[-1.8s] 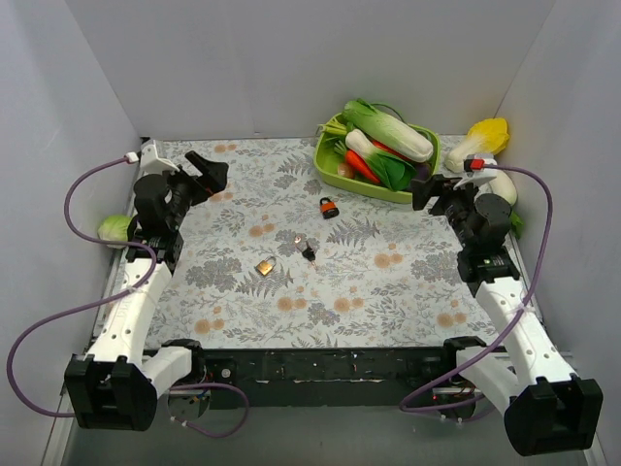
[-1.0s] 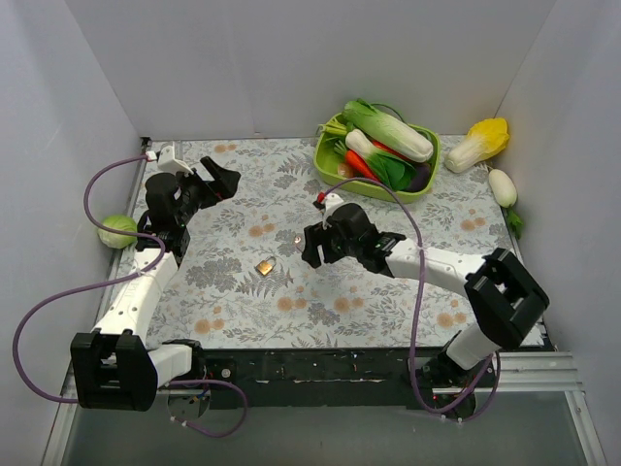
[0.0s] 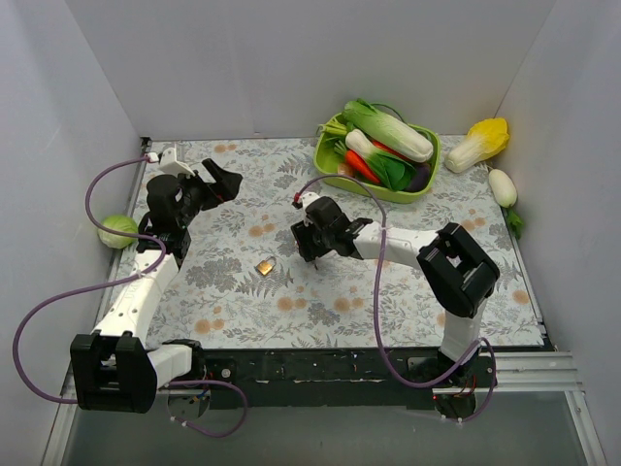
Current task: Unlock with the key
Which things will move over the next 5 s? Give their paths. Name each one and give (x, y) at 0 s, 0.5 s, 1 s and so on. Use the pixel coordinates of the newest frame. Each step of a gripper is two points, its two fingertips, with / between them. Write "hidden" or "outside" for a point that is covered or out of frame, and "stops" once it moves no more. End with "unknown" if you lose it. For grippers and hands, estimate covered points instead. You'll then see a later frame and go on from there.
black-headed keys on a ring: (309, 253) (309, 253) (310, 248) (311, 234) (308, 223) (306, 232) (303, 243) stops
robot's left gripper: (213, 184)/(241, 174) (220, 183)/(246, 177) (224, 183)/(250, 178) (255, 187)/(274, 194) (282, 205)/(292, 217) (291, 211)/(298, 220) (296, 218)/(298, 223) (298, 223)/(299, 228) (299, 229)/(299, 230) stops
robot's right gripper: (300, 253)/(314, 245) (304, 254)/(312, 249) (307, 250)/(307, 250) (309, 231)/(309, 231) (308, 225)/(308, 225) (305, 230)/(305, 230) (301, 239)/(301, 239) stops

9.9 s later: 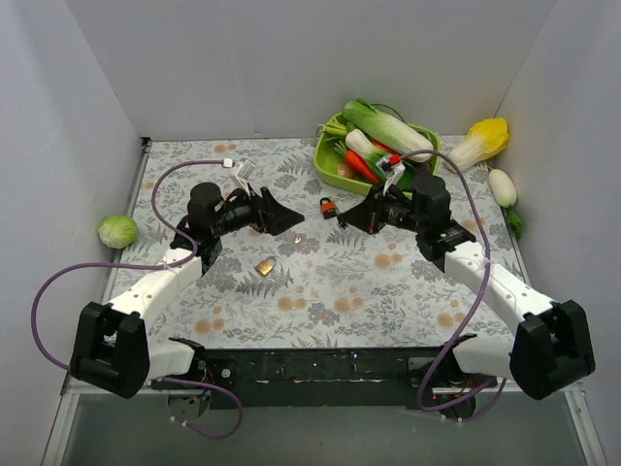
black-headed keys on a ring: (342, 219) (371, 215) (370, 225) (370, 235) (373, 237) (374, 237) (374, 237) (373, 241) (362, 248) (334, 250) (318, 237)
orange and black padlock: (329, 208) (329, 208) hidden hidden hidden hidden hidden hidden hidden (311, 199) (311, 200)
robot's left gripper: (287, 210)/(304, 216) (292, 215)/(325, 215) (310, 216)/(343, 211) (311, 217)/(342, 212) (314, 216)/(341, 213) (313, 214)/(335, 212) (317, 212)/(333, 212) (316, 220)/(331, 221) (315, 214)/(330, 212) (304, 211)/(317, 205) (303, 210)/(315, 204)
robot's right gripper: (339, 216)/(339, 216) (372, 207)/(372, 207) (375, 219)/(375, 219) (373, 227)/(373, 227) (375, 228)/(375, 228) (376, 228)/(376, 228) (376, 229)/(376, 229) (374, 236)/(374, 236) (362, 241)/(362, 241) (328, 245)/(328, 245) (314, 229)/(314, 229)

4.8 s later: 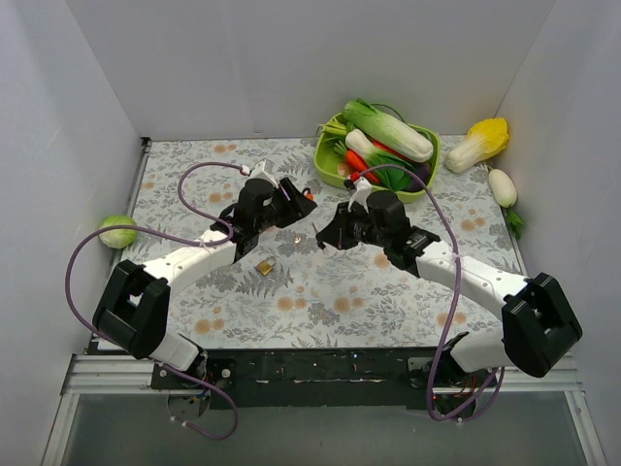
black-headed keys on a ring: (319, 240) (315, 233) (314, 235) (315, 235) (316, 237) (318, 238) (319, 237) (318, 237) (318, 233) (314, 229) (312, 227)
robot's right gripper: (318, 235)/(318, 235) (313, 228)/(313, 228) (314, 228)/(314, 228) (314, 228)/(314, 228) (316, 229)/(316, 229) (317, 231)/(317, 231) (320, 229)/(320, 229) (320, 228)/(320, 228) (319, 225)/(319, 225) (314, 221)/(314, 221) (313, 218)/(313, 218)

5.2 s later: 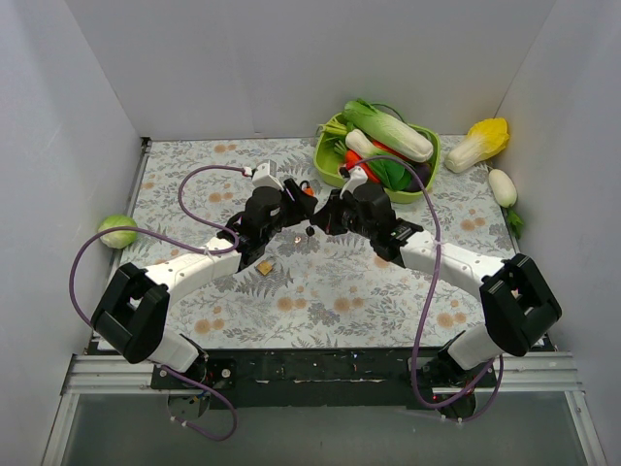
black-headed keys on a ring: (310, 226) (312, 223) (315, 220) (318, 217) (318, 215) (324, 211) (323, 215) (322, 223) (316, 230) stops
orange and black padlock: (308, 191) (308, 189) (310, 186) (313, 183) (315, 183) (319, 180) (319, 183) (320, 192) (316, 202) (313, 207) (314, 207)
robot's left gripper: (303, 204)/(316, 200) (302, 201)/(317, 197) (303, 200)/(317, 196) (310, 197)/(324, 193) (313, 197)/(327, 193) (318, 196)/(331, 192) (318, 194)/(332, 191) (316, 206)/(330, 202) (314, 214)/(328, 210) (303, 217)/(317, 213) (308, 220)/(321, 216)
robot's right gripper: (313, 216)/(313, 216) (313, 213)/(313, 213) (314, 211)/(314, 211) (319, 204)/(319, 204) (321, 201)/(321, 201) (326, 198)/(326, 198) (327, 197)/(327, 197) (325, 211)/(325, 211) (327, 220)/(329, 220) (325, 230)/(333, 230) (319, 236)/(326, 235)

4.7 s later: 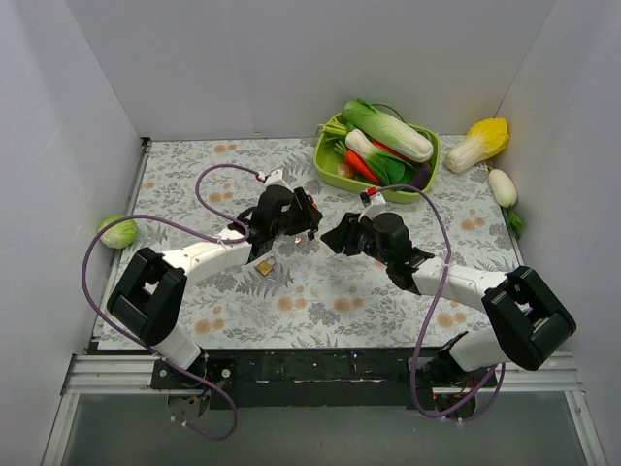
black-headed keys on a ring: (312, 232) (316, 233) (316, 232) (315, 231) (315, 230) (315, 227) (315, 223) (318, 218) (326, 213) (324, 222) (318, 247)
orange and black padlock: (313, 207) (314, 208) (314, 206) (313, 204) (312, 202) (312, 198) (312, 193) (315, 187) (322, 178) (325, 188) (326, 213)
robot's left gripper: (306, 219)/(320, 214) (308, 220)/(321, 215) (308, 219)/(322, 214) (308, 219)/(322, 214) (307, 216)/(321, 211) (309, 211)/(322, 206) (310, 207)/(323, 203) (316, 198)/(328, 195) (324, 190)/(335, 190) (323, 200)/(335, 199) (323, 219)/(330, 227)
robot's right gripper: (322, 236)/(330, 235) (317, 232)/(322, 231) (315, 228)/(319, 228) (316, 229)/(317, 228) (315, 224)/(315, 224) (317, 218)/(317, 218) (319, 214)/(319, 214) (323, 207)/(323, 207) (330, 201)/(330, 201) (340, 212)/(351, 206) (338, 197)/(350, 180)

